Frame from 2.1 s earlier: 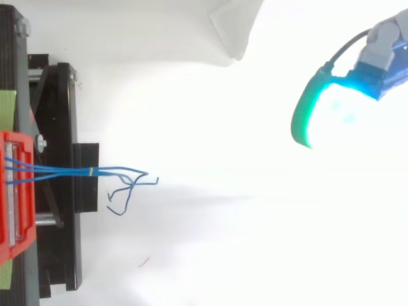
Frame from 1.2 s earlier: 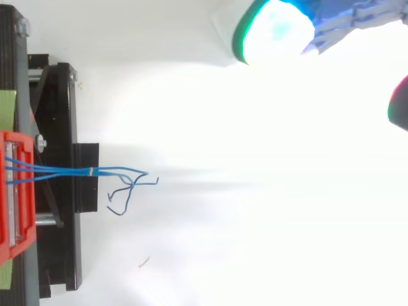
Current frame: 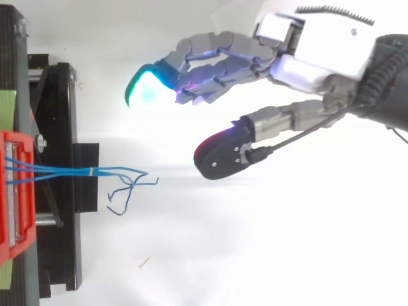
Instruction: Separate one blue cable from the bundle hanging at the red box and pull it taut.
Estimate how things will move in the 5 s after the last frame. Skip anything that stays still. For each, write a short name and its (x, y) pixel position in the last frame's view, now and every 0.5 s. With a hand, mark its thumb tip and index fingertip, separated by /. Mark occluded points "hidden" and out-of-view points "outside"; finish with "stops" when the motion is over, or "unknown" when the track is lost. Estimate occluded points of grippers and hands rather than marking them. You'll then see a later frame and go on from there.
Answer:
blue cable: (89, 168) (89, 168) (89, 168) (89, 168) (90, 170) (93, 181) (95, 190) (98, 196) (101, 195) (105, 186) (111, 176)
blue cable: (83, 171) (83, 171) (83, 171) (83, 171) (84, 173) (88, 183) (92, 191) (94, 198) (97, 197) (100, 188) (106, 179)
blue cable: (85, 175) (85, 175) (85, 175) (85, 175) (86, 177) (90, 187) (93, 194) (95, 200) (98, 200) (101, 190) (105, 183)
robot hand with glowing fingertips: (193, 161)/(136, 110) (147, 184)/(96, 143) (131, 205)/(84, 175) (128, 208)/(82, 180) (125, 212)/(82, 187) (119, 222)/(83, 204) (116, 229)/(86, 216) (117, 229)/(92, 223) (115, 226)/(98, 224) (124, 221)/(106, 214) (143, 216)/(129, 203)

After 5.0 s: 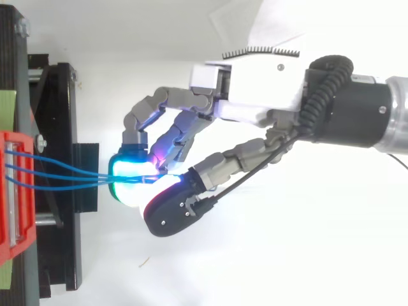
blue cable: (111, 176) (113, 170) (111, 152) (108, 146) (109, 149) (111, 151) (111, 155) (111, 156) stops
blue cable: (106, 179) (107, 173) (105, 157) (102, 154) (103, 158) (103, 162) (103, 167) (103, 169) stops
blue cable: (105, 183) (106, 178) (103, 161) (101, 159) (101, 163) (102, 167) (102, 173) (102, 176) stops
robot hand with glowing fingertips: (143, 216)/(129, 203) (138, 201)/(131, 196) (130, 179)/(122, 175) (120, 163)/(117, 167) (124, 166)/(119, 169) (128, 169)/(121, 170) (129, 184)/(124, 173) (134, 193)/(125, 174) (138, 198)/(126, 175) (130, 189)/(125, 175) (139, 200)/(124, 175)

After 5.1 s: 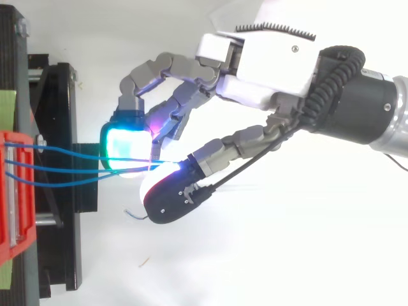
blue cable: (111, 159) (112, 159) (112, 158) (111, 156) (111, 158) (111, 163) (111, 162) (111, 160) (111, 165) (110, 172) (113, 172)
blue cable: (103, 171) (103, 172) (102, 173) (98, 178) (91, 183) (87, 185) (87, 185) (87, 185) (87, 186) (84, 188) (84, 189)
blue cable: (102, 177) (102, 178) (101, 180) (97, 184) (90, 187) (85, 190) (85, 190) (85, 190) (85, 190) (82, 195) (82, 195)
robot hand with glowing fingertips: (142, 203)/(124, 175) (136, 197)/(124, 175) (132, 192)/(125, 175) (136, 199)/(129, 176) (139, 203)/(131, 178) (134, 194)/(130, 181) (128, 187)/(130, 180) (126, 181)/(131, 179) (126, 184)/(130, 186) (124, 187)/(125, 192) (133, 185)/(134, 190)

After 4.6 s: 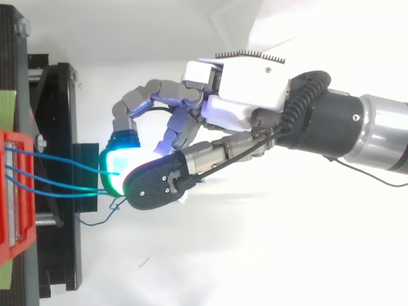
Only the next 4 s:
blue cable: (110, 173) (114, 172) (119, 171) (124, 170) (126, 178) stops
robot hand with glowing fingertips: (123, 187)/(124, 193) (135, 185)/(137, 190) (147, 182)/(150, 186) (159, 180)/(163, 183) (162, 188)/(166, 190) stops

